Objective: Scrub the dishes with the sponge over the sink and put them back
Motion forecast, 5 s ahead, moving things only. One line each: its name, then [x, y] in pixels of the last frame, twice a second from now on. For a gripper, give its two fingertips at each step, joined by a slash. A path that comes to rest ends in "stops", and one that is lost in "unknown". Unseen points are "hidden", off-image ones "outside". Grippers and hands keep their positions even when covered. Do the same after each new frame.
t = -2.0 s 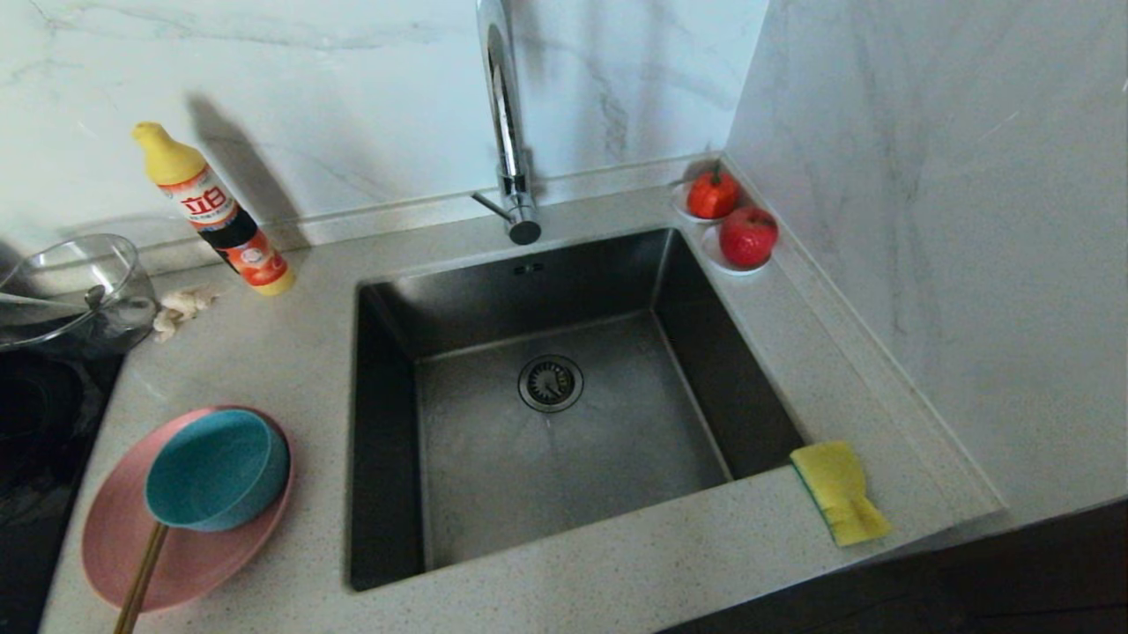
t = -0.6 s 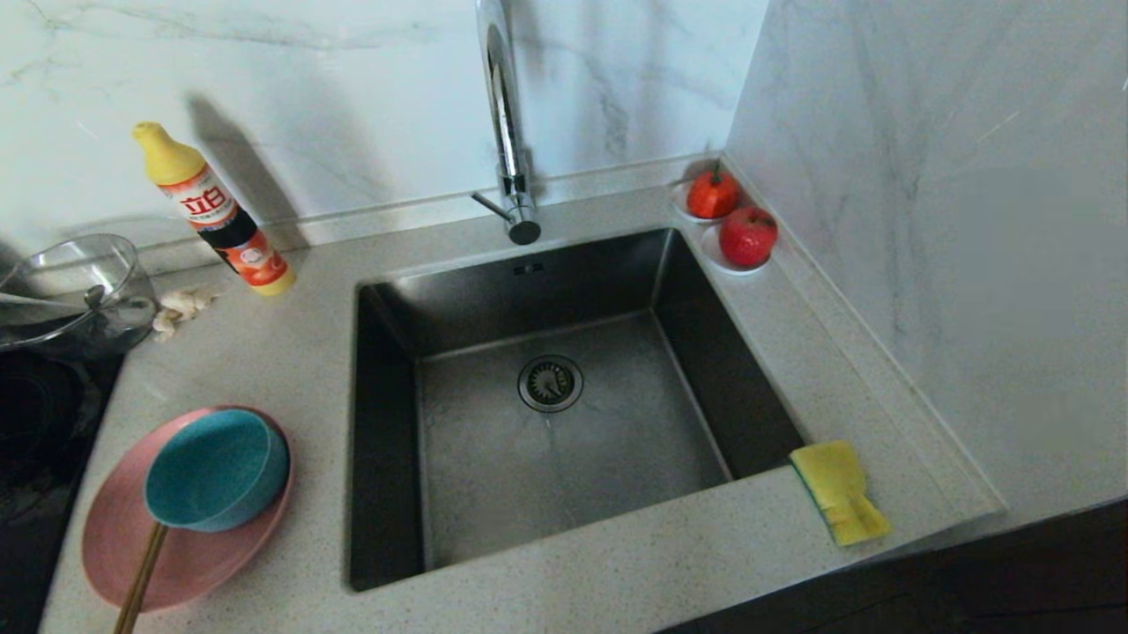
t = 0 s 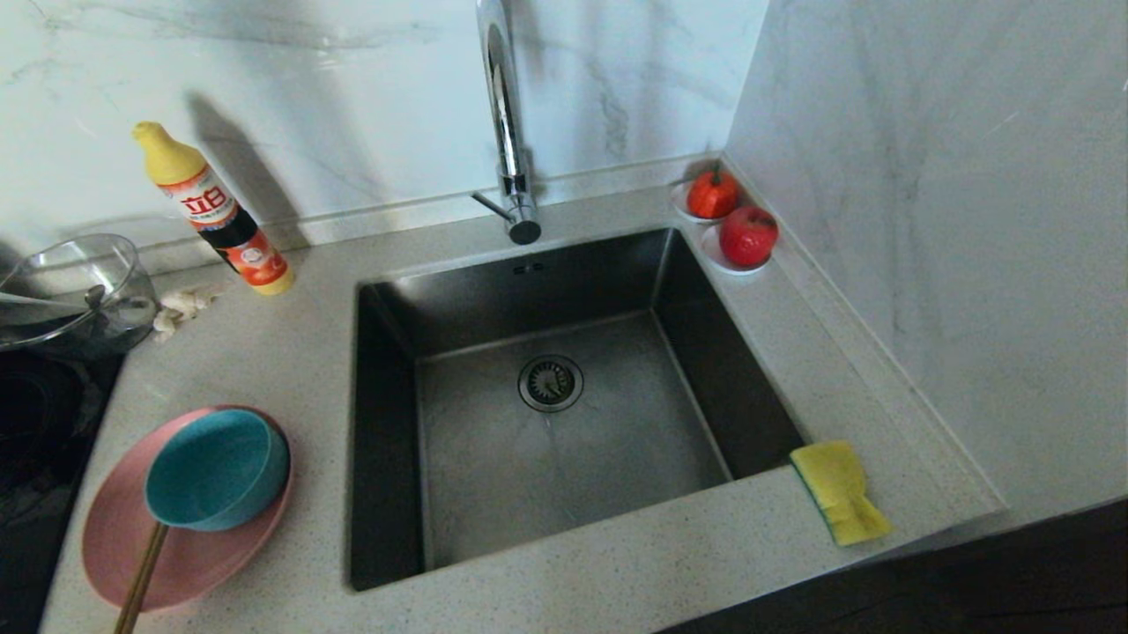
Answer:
robot's left gripper: outside [87, 235]/[89, 234] [161, 268]/[163, 267] [197, 297]/[199, 296] [187, 318]/[245, 295] [185, 299]/[259, 264] [189, 286]/[268, 248] [199, 277]/[277, 238] [199, 261]/[278, 226] [213, 256]/[289, 223] [222, 252]/[296, 221]

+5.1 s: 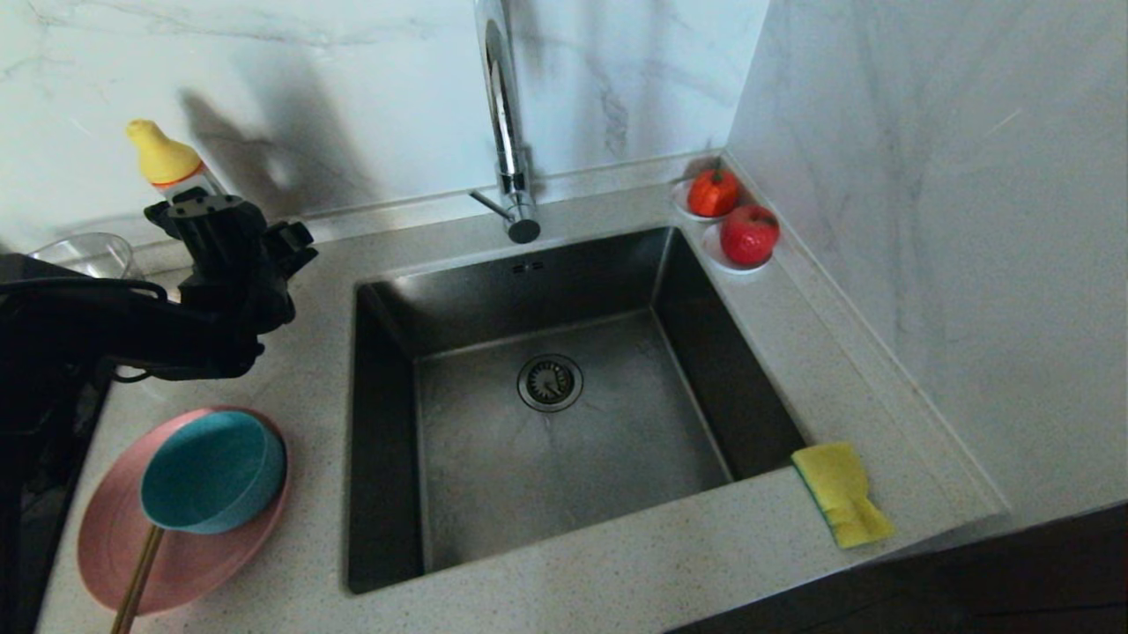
yellow dish soap bottle: [215, 211] [214, 208] [218, 204] [229, 201] [210, 185] [154, 132] [90, 70] [55, 37] [35, 19] [42, 6] [128, 7]
robot's left gripper: [223, 251]/[296, 220] [219, 242]/[293, 212] [224, 243]/[291, 217] [242, 237]/[277, 223] [230, 226]/[267, 211] [183, 184]/[226, 168] [115, 131]/[170, 112] [44, 56]/[119, 42] outside outside outside

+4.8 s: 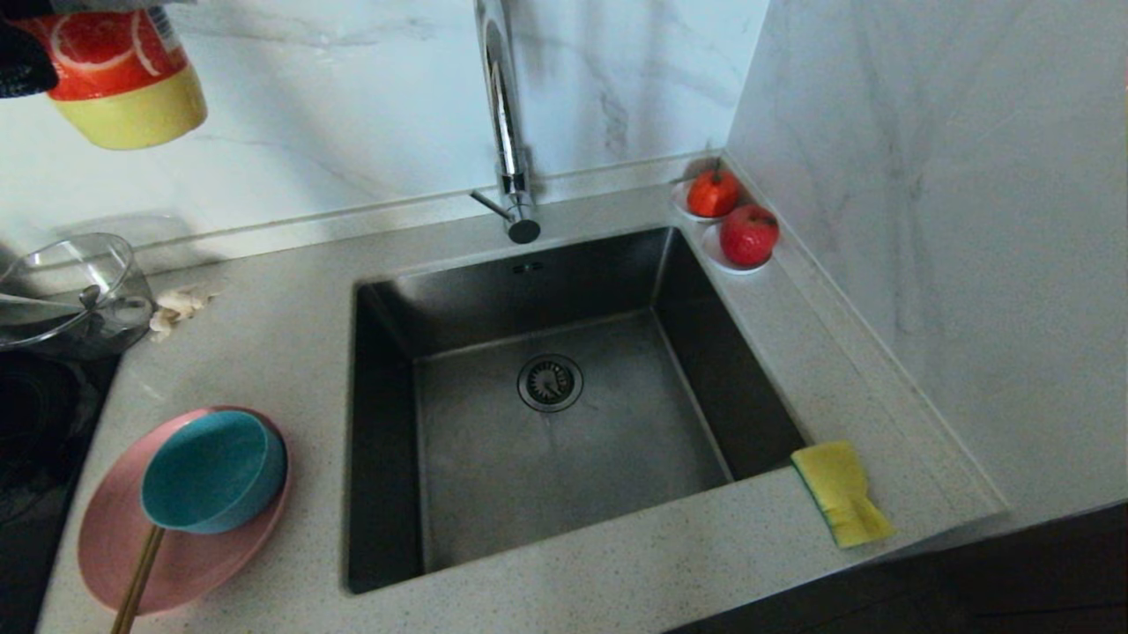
yellow dish soap bottle: [79, 5] [201, 10] [332, 41] [432, 77] [593, 137] [735, 207] [799, 286] [806, 371] [813, 456] [823, 511] [828, 548]
robot's left gripper: outside outside/[301, 6] [364, 34]/[436, 72] [455, 97]/[526, 146] [565, 194]/[631, 255] [615, 301]/[666, 370] [669, 369]/[715, 443] [674, 431]/[708, 507] [687, 457]/[711, 531] [694, 466]/[707, 541] [697, 480]/[700, 554]

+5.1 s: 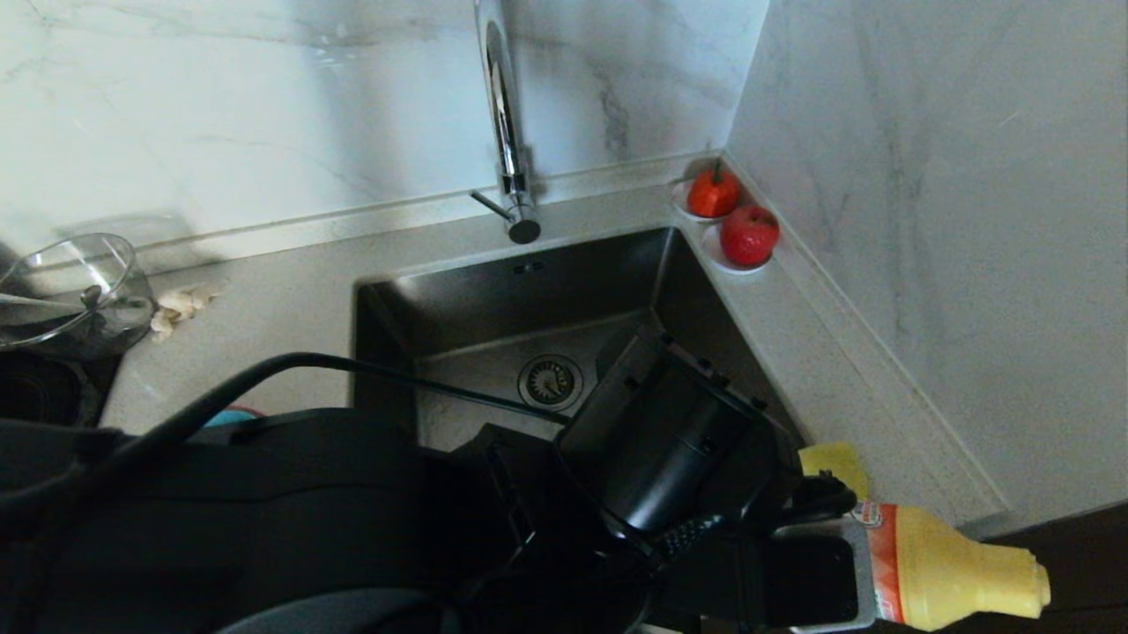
yellow dish soap bottle: [828, 553] [818, 584] [781, 583] [767, 598] [748, 616] [737, 620] [732, 609] [730, 580] [727, 542] [721, 502] [730, 494]
robot's left gripper: [699, 483]/[701, 556] [705, 505]/[700, 576] [686, 521]/[679, 587] [682, 532]/[673, 595] [679, 546]/[668, 607] [675, 554]/[664, 614] [678, 552]/[667, 610] [705, 538]/[702, 599] [688, 504]/[694, 567] [710, 446]/[723, 505] [716, 459]/[728, 516]

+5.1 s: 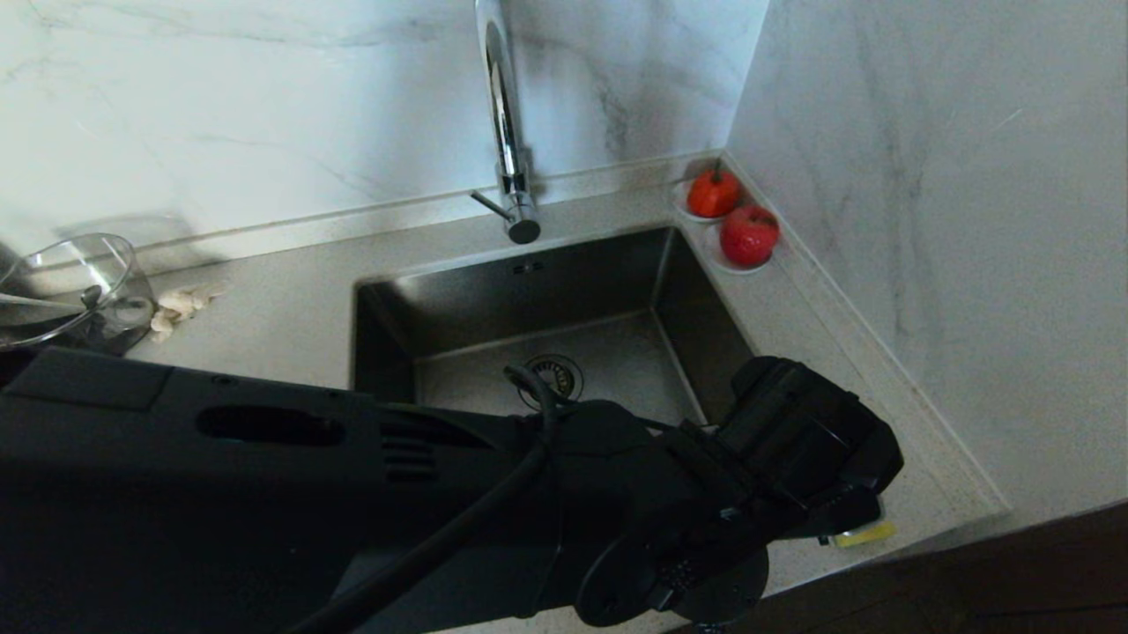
yellow dish soap bottle: [731, 493] [724, 485] [716, 479] [711, 479] [710, 474] [709, 469] [702, 454] [720, 406] [737, 319] [642, 151] [462, 25]
yellow sponge: [841, 493] [835, 489] [830, 486] [827, 485] [821, 482] stops
robot's left gripper: [715, 459]/[727, 516] [706, 454]/[719, 511] [696, 454]/[707, 512] [688, 455]/[698, 514] [680, 465]/[688, 524] [686, 448]/[700, 507] [679, 444]/[702, 503] [695, 420]/[733, 478] [676, 320]/[736, 373] [606, 161]/[696, 189] outside

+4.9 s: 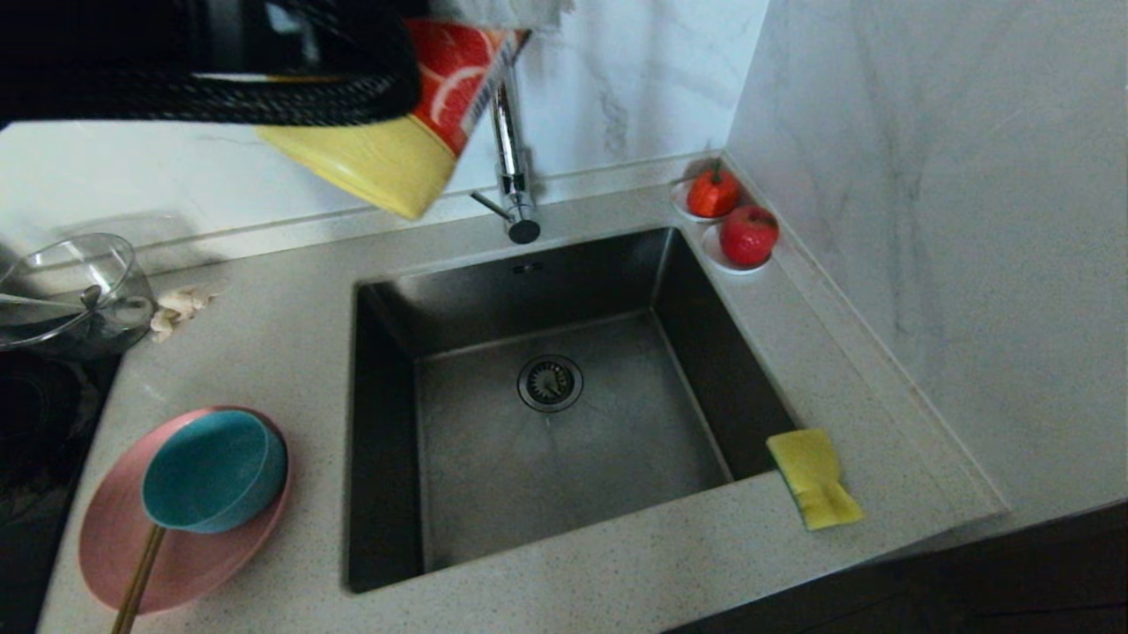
yellow dish soap bottle: [462, 25] hidden hidden hidden hidden [3, 150] [47, 127] [74, 149] [108, 177] [130, 166] [148, 148]
robot's left gripper: outside outside outside outside outside outside [25, 164]/[95, 150] [62, 188]/[125, 176] [95, 210]/[153, 199] [125, 211]/[179, 201] [143, 190]/[195, 184]

